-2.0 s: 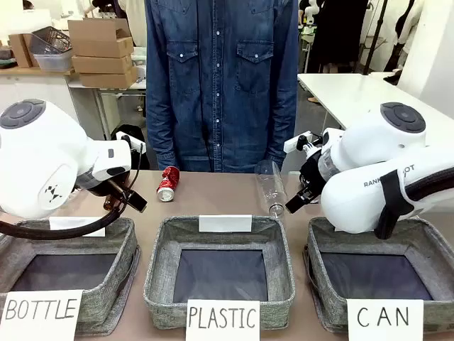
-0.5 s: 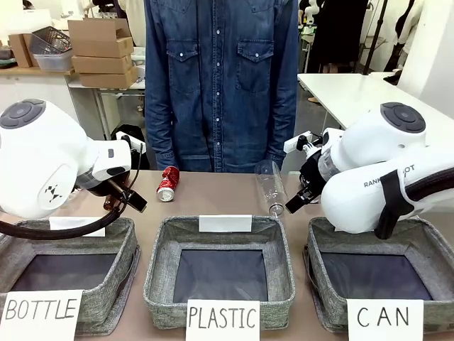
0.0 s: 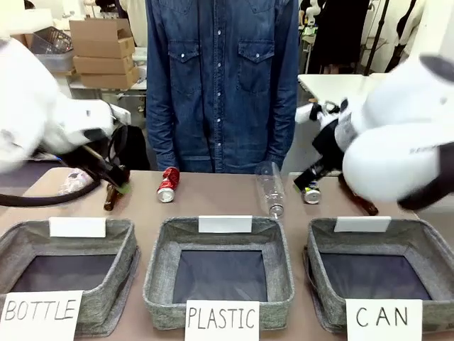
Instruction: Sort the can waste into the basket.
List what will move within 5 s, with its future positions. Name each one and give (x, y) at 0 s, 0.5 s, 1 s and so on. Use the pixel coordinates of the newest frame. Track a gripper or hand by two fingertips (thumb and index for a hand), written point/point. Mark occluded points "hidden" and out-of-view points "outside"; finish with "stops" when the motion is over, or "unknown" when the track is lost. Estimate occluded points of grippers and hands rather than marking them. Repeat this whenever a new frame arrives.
small plastic bottle with blue cap: (72, 186) (72, 186) (72, 186) (72, 186) (72, 186) (90, 167) (135, 119) (181, 71) (210, 134) (210, 272) (205, 272)
hand on the left: outside outside outside outside outside (99, 152)/(83, 154) (135, 113)/(136, 117) (170, 74)/(190, 80) (205, 138)/(217, 147) (220, 225)/(207, 236) (200, 166)/(194, 172)
robot's left gripper: (124, 192)/(98, 177) (96, 160)/(66, 145) (76, 161)/(60, 164) outside outside outside stops
robot's right gripper: (320, 171)/(295, 186) (341, 149)/(314, 164) (338, 163)/(321, 147) (439, 104)/(447, 60) (434, 108)/(440, 63) (437, 108)/(444, 64) (427, 143)/(409, 114) (432, 154)/(405, 132) (409, 162)/(382, 145) (347, 182)/(322, 173) (325, 185)/(300, 180)

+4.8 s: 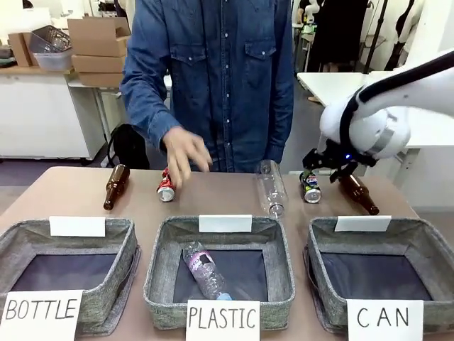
large clear plastic bottle: (271, 188) (271, 188) (271, 188) (271, 188) (271, 188) (267, 177) (247, 124) (228, 72) (212, 35) (228, 126) (246, 251)
black Pepsi can: (310, 187) (310, 187) (311, 187) (312, 187) (320, 181) (339, 171) (375, 182) (412, 193) (441, 202) (419, 227) (381, 268)
hand on the left: (210, 163)/(206, 170) (184, 170)/(176, 173) outside outside outside outside outside outside outside outside outside
hand on the right: outside outside outside outside outside (253, 142)/(266, 149) (247, 103)/(253, 111) (240, 65)/(239, 73) (235, 37)/(229, 46) (234, 115)/(251, 132) (227, 233)/(273, 254)
robot's right gripper: (330, 181)/(306, 175) (324, 190)/(298, 187) (316, 194)/(304, 194) (312, 194)/(308, 194) (317, 193)/(306, 192) (342, 171)/(330, 169) (436, 164)/(421, 159) outside outside/(452, 223) outside/(452, 215) outside/(452, 210)

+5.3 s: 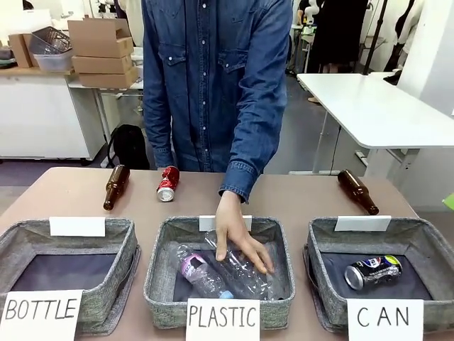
brown glass bottle: (117, 185) (117, 185) (117, 185) (117, 185) (117, 185) (117, 185) (144, 139) (177, 81) (191, 52) (131, 144) (78, 228)
large clear plastic bottle: (243, 266) (235, 268) stops
hand on the left: outside outside outside outside outside (139, 158)/(126, 166) (156, 117)/(155, 124) (176, 67)/(191, 72) (183, 46)/(204, 51) (134, 141)/(131, 150) (92, 227)/(72, 240)
hand on the right: (220, 259)/(265, 271) (240, 162)/(241, 174) (254, 167)/(256, 173) (257, 173)/(261, 178) (258, 174)/(262, 179) (259, 175)/(263, 180) outside outside outside outside (260, 174)/(264, 178)
robot's left gripper: outside outside outside outside outside outside (13, 139)/(8, 164) outside outside outside outside
robot's right gripper: outside/(449, 206) outside (431, 102)/outside (445, 108)/outside stops

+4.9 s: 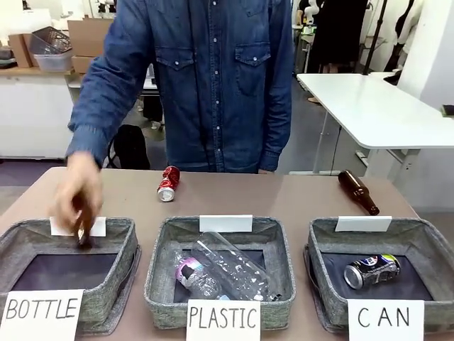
brown glass bottle: (82, 217) (61, 271) stops
brown glass bottle: (357, 191) (357, 191) (357, 191) (357, 191) (357, 191) (357, 191) (357, 191) (357, 191) (329, 161) (259, 86) (230, 55)
hand on the left: (94, 217)/(72, 230) (82, 268)/(72, 277) (128, 136)/(116, 130) outside outside outside outside outside outside outside (205, 139)/(205, 148)
hand on the right: (260, 174)/(264, 179) (260, 172)/(265, 174) (259, 173)/(263, 178) (252, 172)/(257, 176) (249, 172)/(253, 175) (254, 172)/(258, 176) (261, 170)/(267, 173) (331, 171)/(347, 178) (322, 160)/(337, 161) (266, 89)/(264, 91) (243, 60)/(234, 62)
robot's left gripper: outside outside outside outside (34, 155)/(29, 179) (81, 119)/(75, 136) (116, 133)/(100, 143) (155, 168)/(128, 168) (173, 181)/(147, 183) (173, 180)/(147, 183) (134, 155)/(109, 165)

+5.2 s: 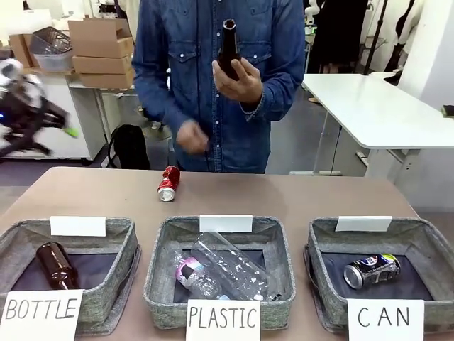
brown glass bottle: (58, 269) (58, 269) (58, 269) (58, 269) (54, 272) (47, 274) stops
brown glass bottle: (229, 54) (226, 50) (184, 24) (79, 244) (87, 264) (81, 267) stops
hand on the left: (205, 139)/(205, 148) (216, 48)/(232, 65) (170, 28)/(193, 23) (99, 237)/(61, 251) (106, 243)/(76, 254) (143, 194)/(127, 199) outside outside outside outside outside
hand on the right: (243, 59)/(233, 61) (240, 54)/(236, 56) (249, 166)/(243, 170) (262, 171)/(267, 173) (262, 171)/(267, 173) (257, 172)/(262, 175) (253, 172)/(258, 176) (252, 171)/(257, 176) (252, 172)/(257, 176) (256, 172)/(260, 177) (259, 173)/(263, 178)
robot's left gripper: (77, 138)/(53, 155) outside outside outside outside outside (111, 154)/(84, 169) (163, 170)/(136, 178) (182, 184)/(157, 190) (178, 191)/(168, 193) (173, 189)/(172, 190)

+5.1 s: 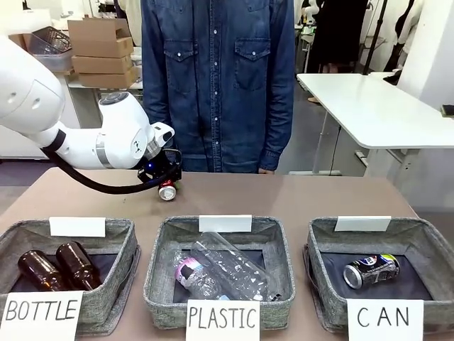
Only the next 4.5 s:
dented red can: (168, 183) (154, 175) (111, 153) (94, 147) (195, 143) (375, 194) (386, 224) (382, 219) (365, 255) (355, 277)
black Pepsi can: (372, 271) (372, 271) (372, 271) (372, 271) (372, 271) (372, 271) (372, 271) (372, 271) (382, 277) (388, 281)
robot's left gripper: (174, 188)/(170, 189) (163, 180)/(152, 181) (126, 158)/(118, 157) (109, 155)/(103, 154) (194, 157)/(190, 153) (386, 206)/(377, 197) (397, 241)/(388, 230) (395, 236)/(381, 220) (396, 231)/(375, 208) (358, 188)/(337, 175)
robot's right gripper: (444, 109)/outside (444, 109)/outside (445, 109)/outside (444, 109)/outside outside outside outside outside outside outside

